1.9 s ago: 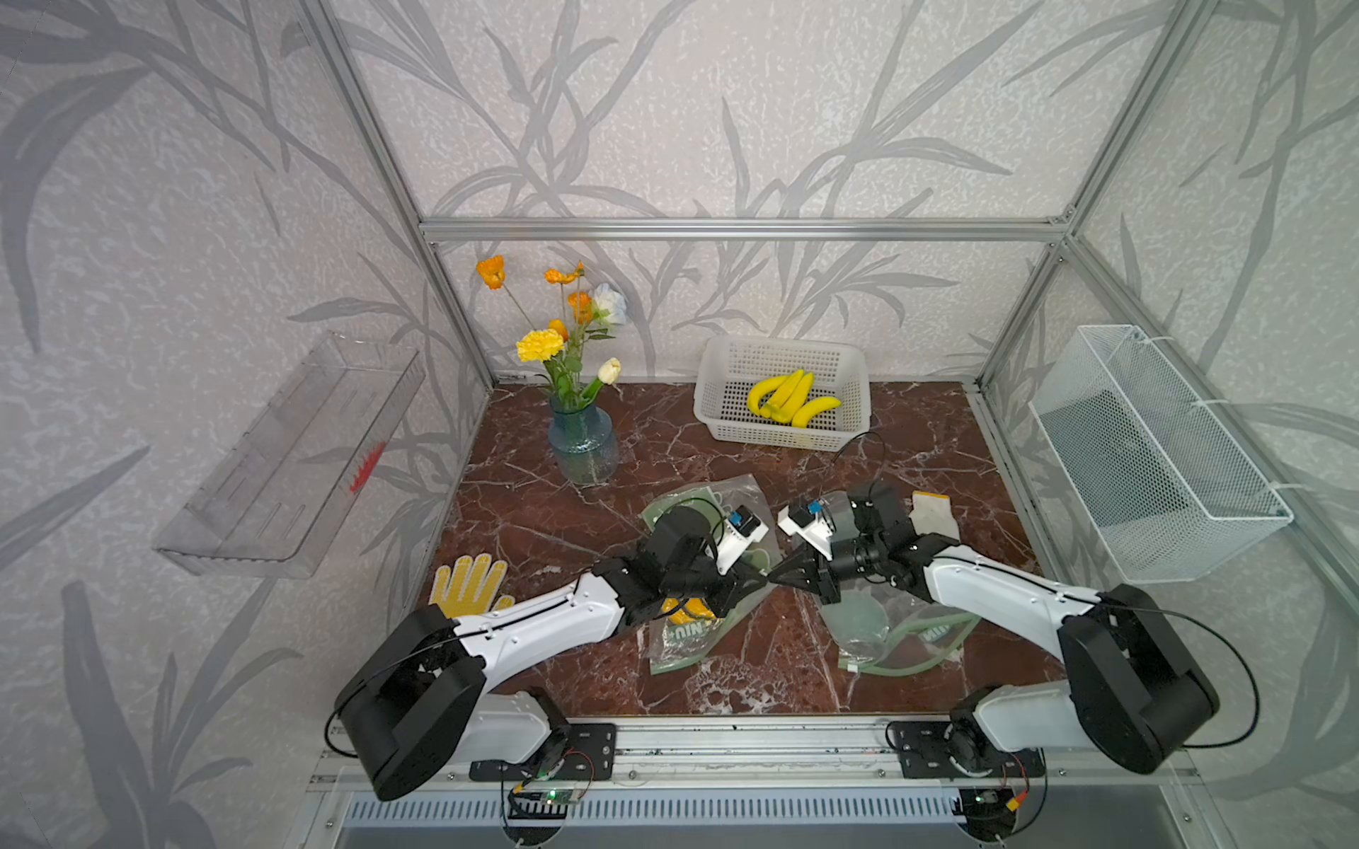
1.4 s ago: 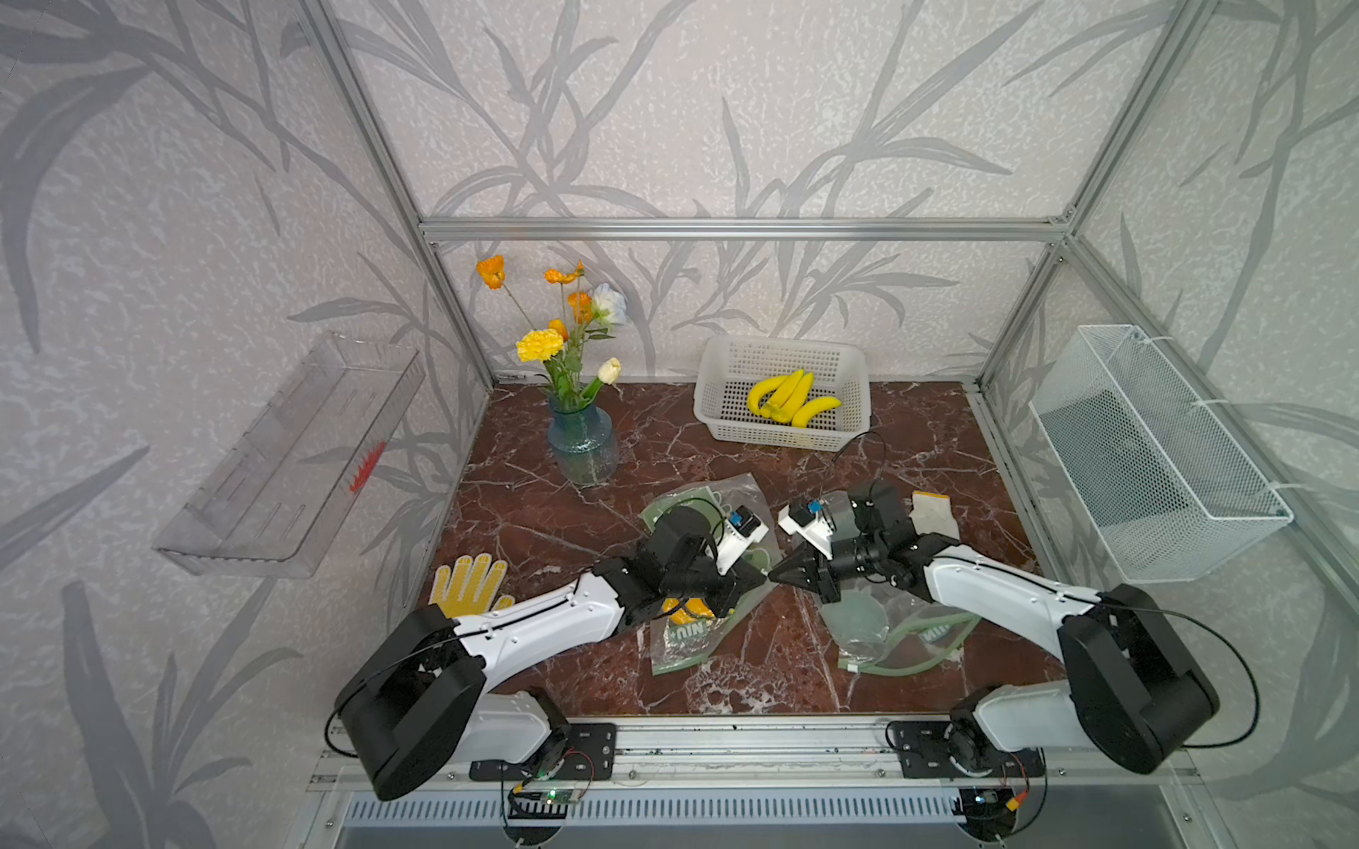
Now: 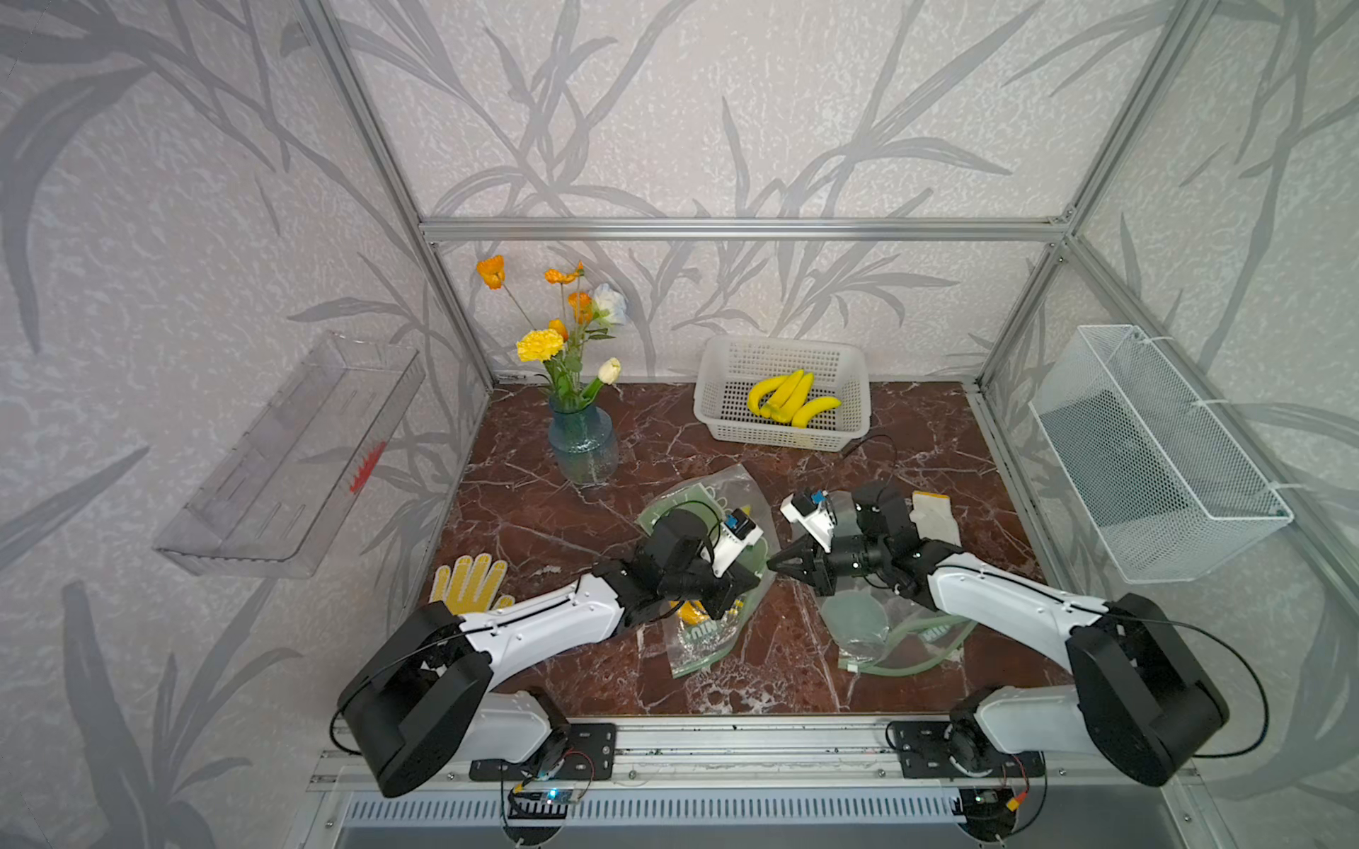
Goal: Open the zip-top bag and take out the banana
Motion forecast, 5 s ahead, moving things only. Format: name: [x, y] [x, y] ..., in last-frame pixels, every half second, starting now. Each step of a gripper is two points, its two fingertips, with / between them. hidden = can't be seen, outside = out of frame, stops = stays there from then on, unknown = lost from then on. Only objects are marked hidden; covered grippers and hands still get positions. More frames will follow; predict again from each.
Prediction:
clear zip-top bag with green print: [709, 565] [715, 552] [720, 539] [726, 534] stops
yellow banana: [707, 586] [720, 558] [733, 531] [737, 529] stops
orange-yellow banana: [690, 601] [701, 582] [711, 562] [711, 555] stops
robot's left gripper: [756, 582]/[758, 584] [749, 590]/[751, 593] [735, 618]/[737, 620] [723, 624]/[726, 627] [719, 630]/[723, 633] [718, 634]/[721, 637] [713, 635]/[720, 641] [699, 573]/[732, 594] [717, 588]/[744, 608] [727, 591]/[748, 607] [730, 597]/[746, 610]
robot's right gripper: [768, 564]/[769, 563] [770, 554]/[770, 553] [776, 535]/[777, 534] [790, 525]/[791, 524] [803, 520]/[803, 519] [812, 517]/[812, 516] [811, 518]/[812, 518] [807, 536]/[808, 535] stops

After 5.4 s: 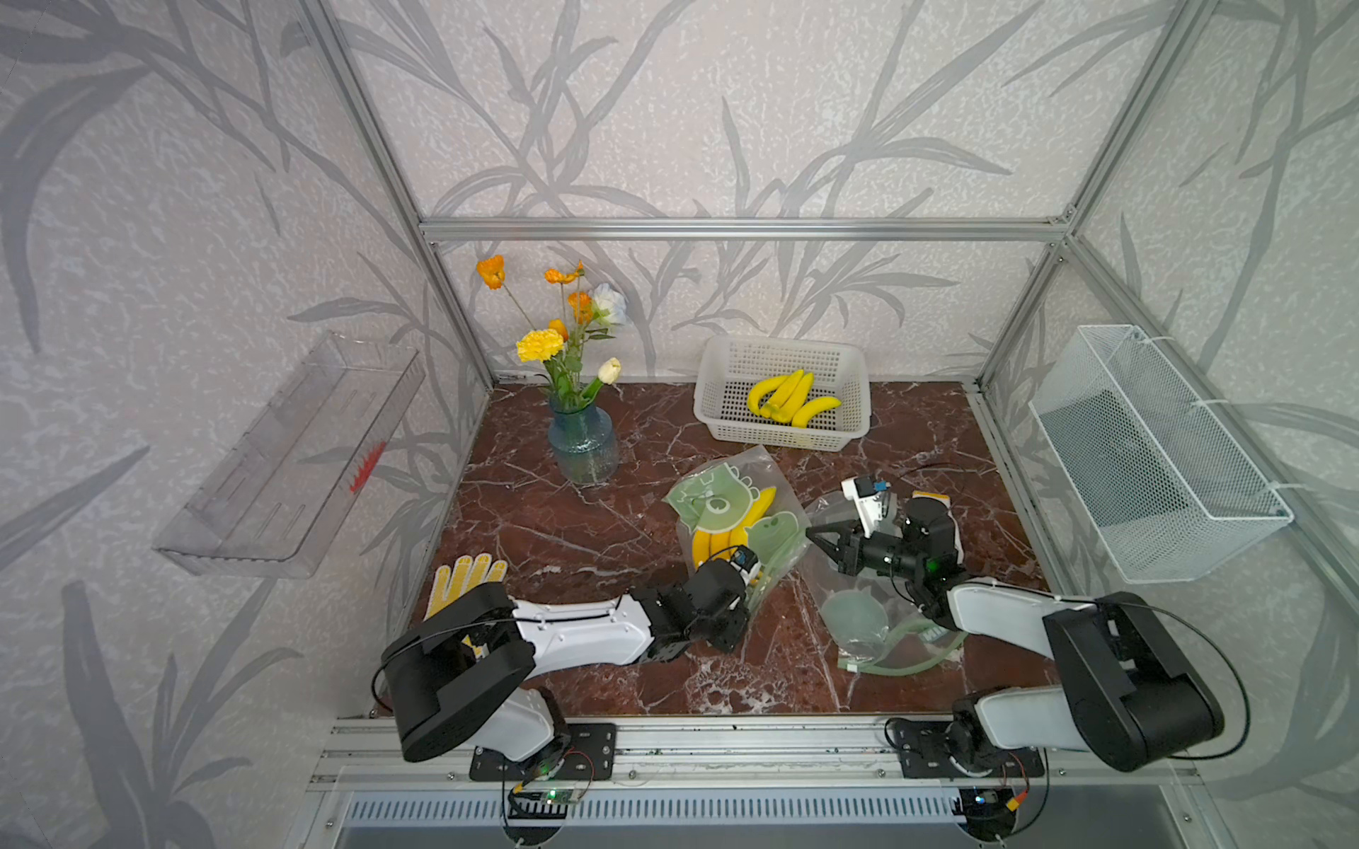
clear zip-top bag with green print: [735, 531] [737, 529] [739, 522] [739, 516] [737, 516] [737, 516] [737, 517] [737, 518] [728, 518] [714, 518] [708, 517]
robot's left gripper: [734, 608]/[748, 619] [733, 615]/[734, 617] [721, 606]/[722, 607] [718, 592]/[720, 593] [720, 592]/[722, 593] stops
robot's right gripper: [807, 532]/[807, 531] [809, 532]/[810, 532] [795, 561]/[803, 548] [769, 600]/[778, 584] [739, 604]/[749, 588] [740, 583]/[752, 573] [753, 589]/[767, 583] [754, 586]/[772, 575] [751, 574]/[770, 554] [744, 564]/[761, 543] [743, 578]/[752, 561]

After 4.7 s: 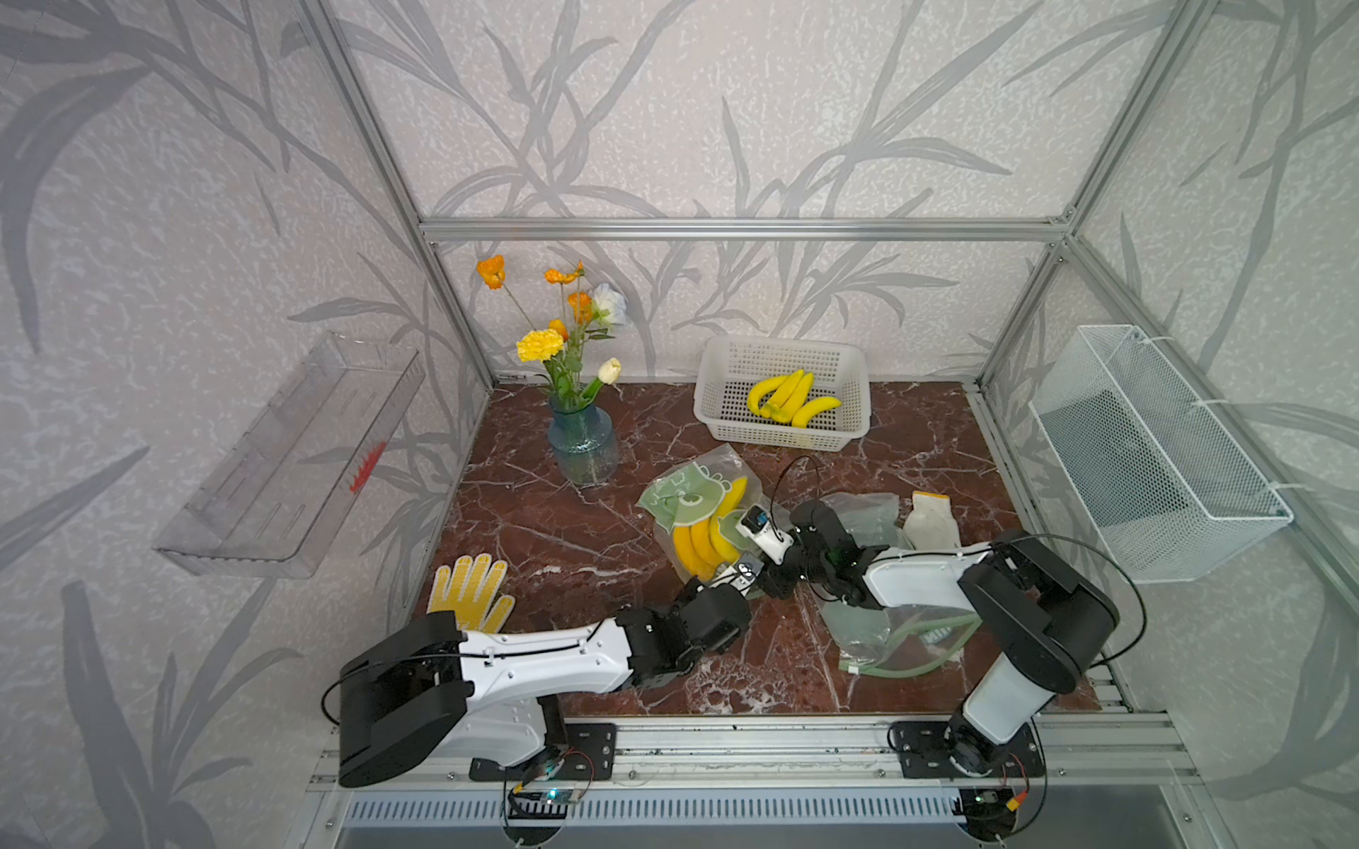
robot's left gripper: [731, 589]/[732, 591] [727, 586]/[729, 587] [726, 586]/[727, 588] [724, 588]/[725, 589] [723, 588]/[724, 589] [719, 588]/[720, 589] [714, 585]/[716, 586] [708, 585]/[709, 586] stops
robot's right gripper: [740, 572]/[754, 551] [746, 584]/[752, 572] [741, 576]/[749, 561] [733, 565]/[746, 545] [722, 558]/[732, 544] [724, 561]/[730, 551] [730, 569]/[734, 565] [737, 575]/[740, 572] [742, 583]/[745, 580] stops

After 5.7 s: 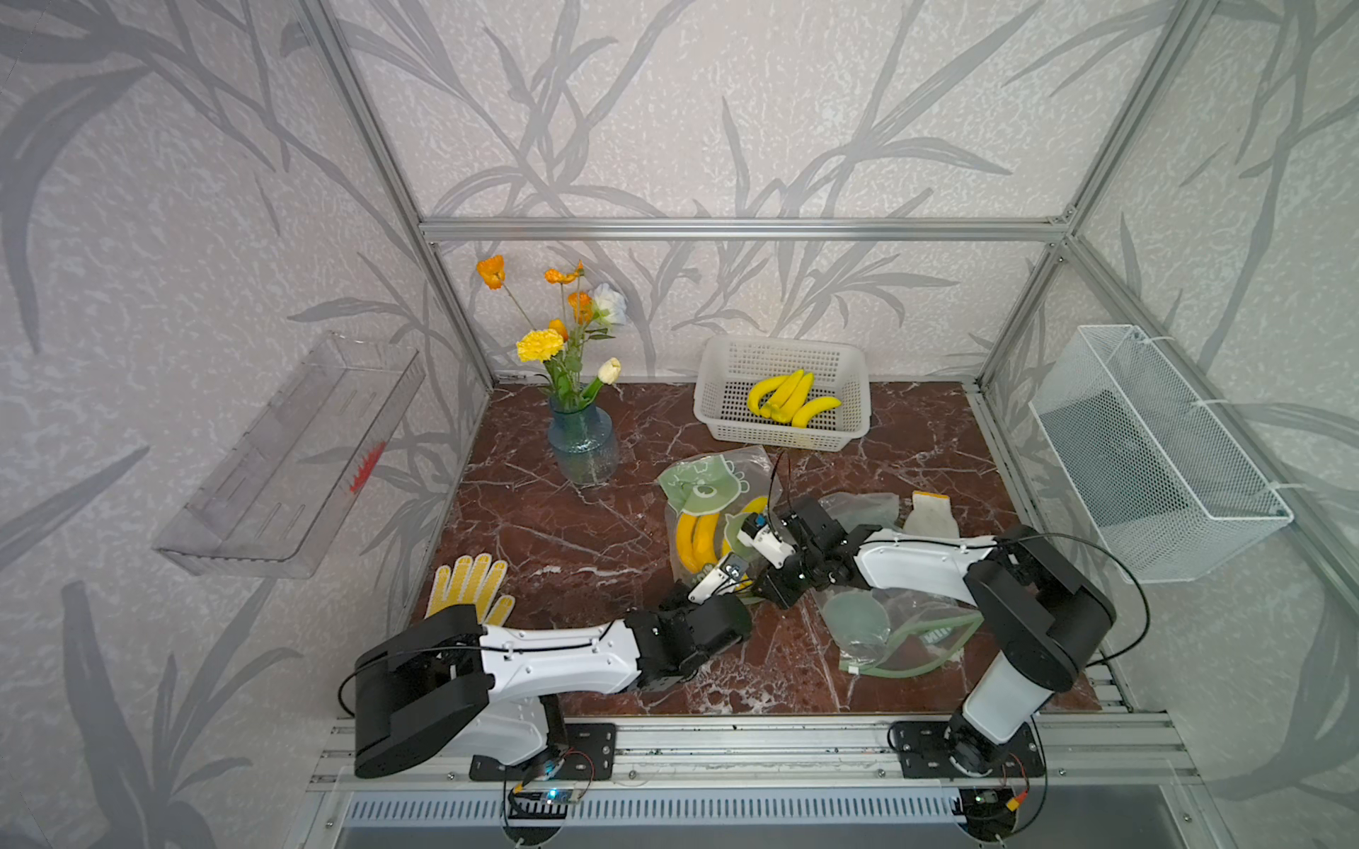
yellow banana: [743, 539] [750, 545] [756, 552] [762, 562] [764, 574] [792, 485] [797, 418] [802, 403] stops
orange-yellow banana: [696, 541] [703, 539] [709, 533] [709, 528] [706, 523] stops
robot's right gripper: [754, 592]/[758, 589] [757, 593]/[759, 592] [759, 608]/[760, 607] [777, 635]/[778, 633] [786, 630]/[786, 629] [810, 529]/[811, 528] [792, 439]/[793, 439] [796, 414]/[798, 414] [798, 427]/[814, 426] [793, 508]/[810, 492] [770, 596]/[785, 574]

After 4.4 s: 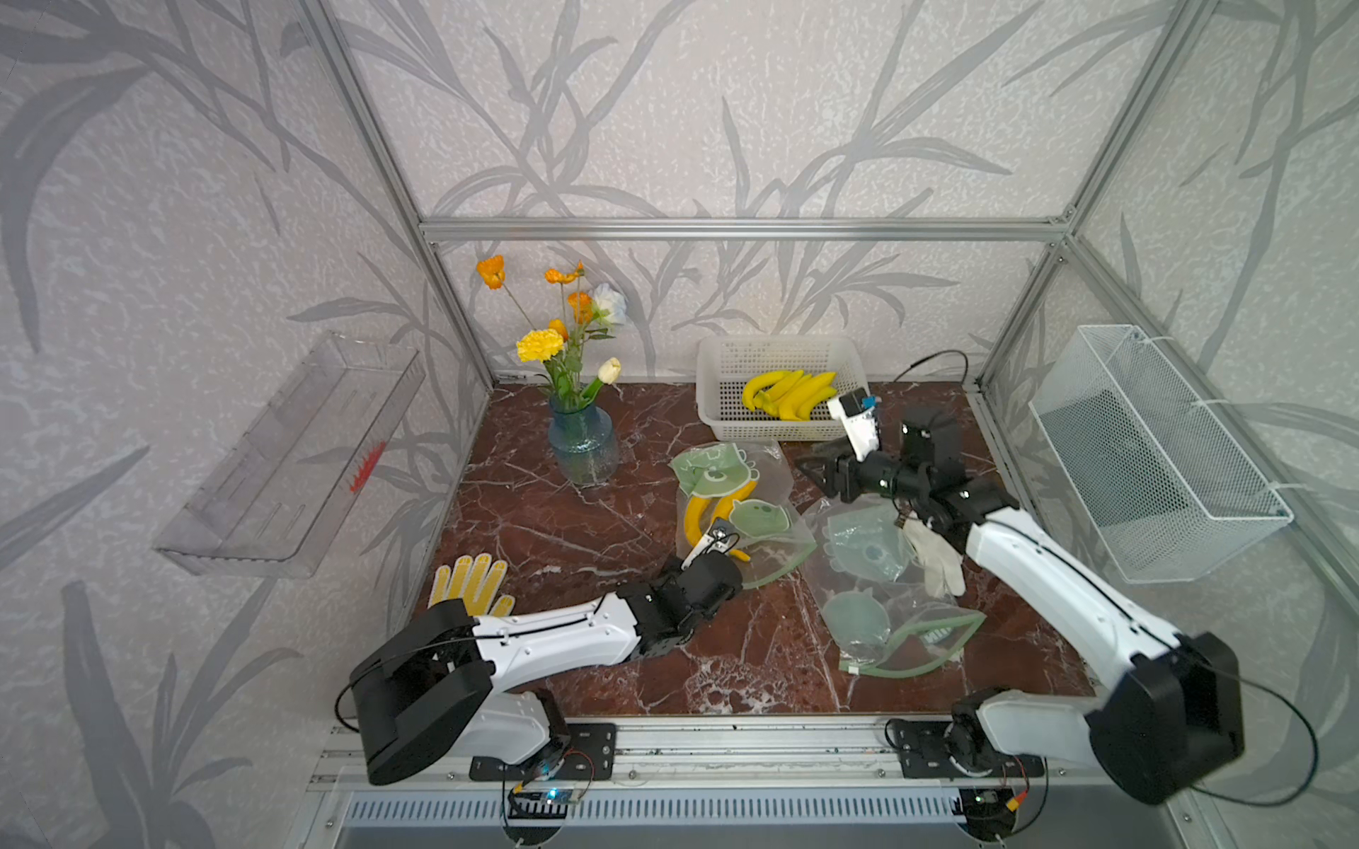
clear zip-top bag with green print: [739, 512] [737, 512] [734, 512] [730, 512] [724, 513] [722, 514] [725, 514] [738, 515] [762, 517] [773, 518] [774, 519]
orange-yellow banana: [709, 516] [709, 516] [709, 516] [709, 516] [708, 517] [707, 518] [710, 521] [720, 530] [740, 541] [749, 553] [748, 567]
robot's right gripper: [797, 462]/[815, 450] [776, 600]/[791, 577] [747, 582]/[760, 563] [735, 578]/[748, 559] [733, 569]/[748, 548] [742, 564]/[750, 553] [748, 567]/[750, 565] [754, 578]/[755, 576] [761, 585]/[762, 584] [772, 601]/[773, 600] [768, 615]/[769, 613]

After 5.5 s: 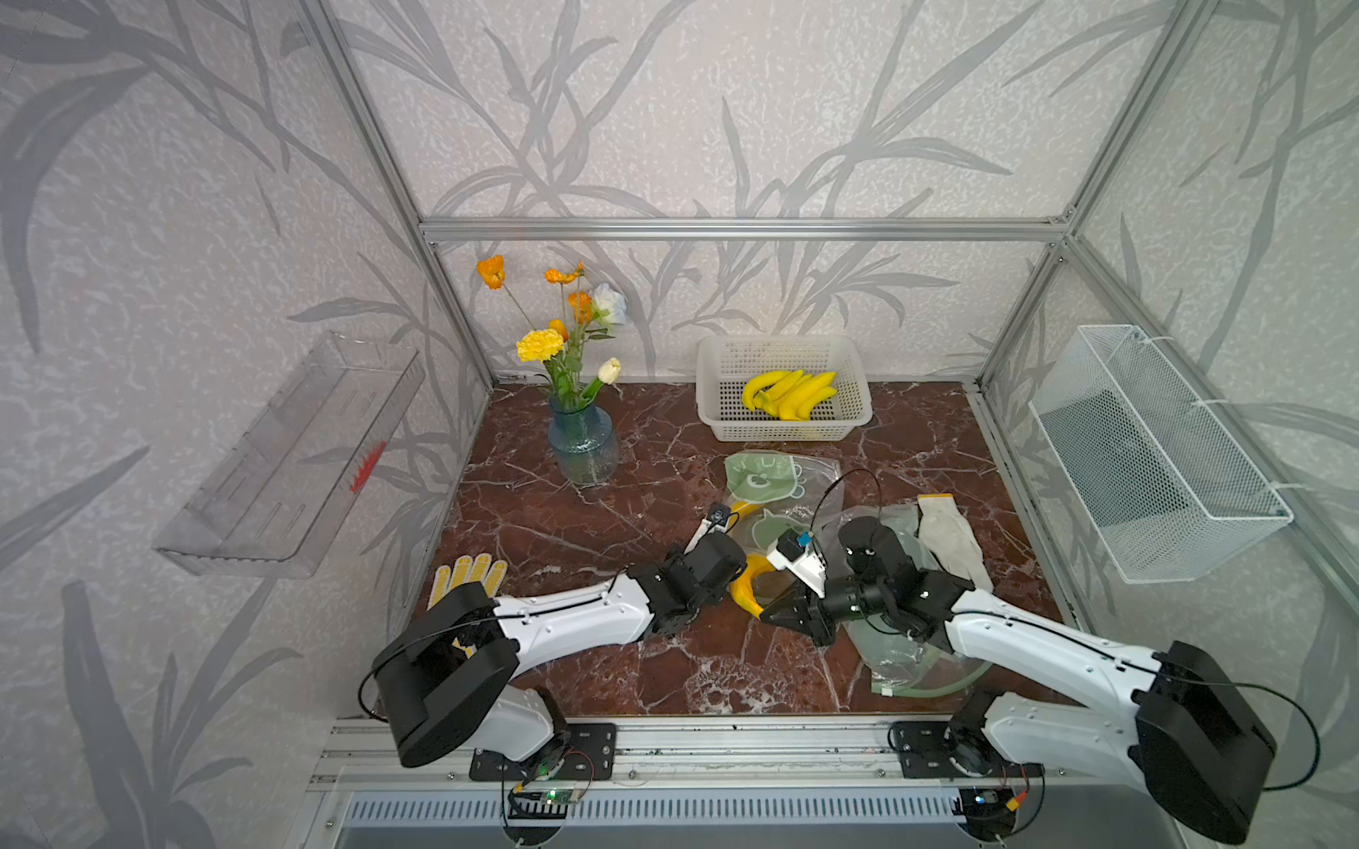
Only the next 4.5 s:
clear zip-top bag with green print: [775, 520] [761, 520] [745, 520] [735, 520] stops
orange-yellow banana: [747, 582] [743, 591] [745, 590] [764, 554] [784, 492] [788, 399] [792, 397] [798, 397] stops
robot's left gripper: [705, 556]/[707, 556] [690, 562]/[691, 563] [676, 565]/[677, 566] [678, 566]/[679, 566] [682, 569]/[684, 569] [691, 570]/[692, 570] stops
robot's right gripper: [761, 618]/[762, 617] [762, 626]/[762, 625] [766, 631]/[765, 629] [795, 605]/[795, 603] [801, 539]/[801, 537] [788, 430]/[789, 429] [787, 421]/[789, 421] [784, 431]/[803, 423] [807, 438]/[835, 422] [835, 525]/[863, 518]

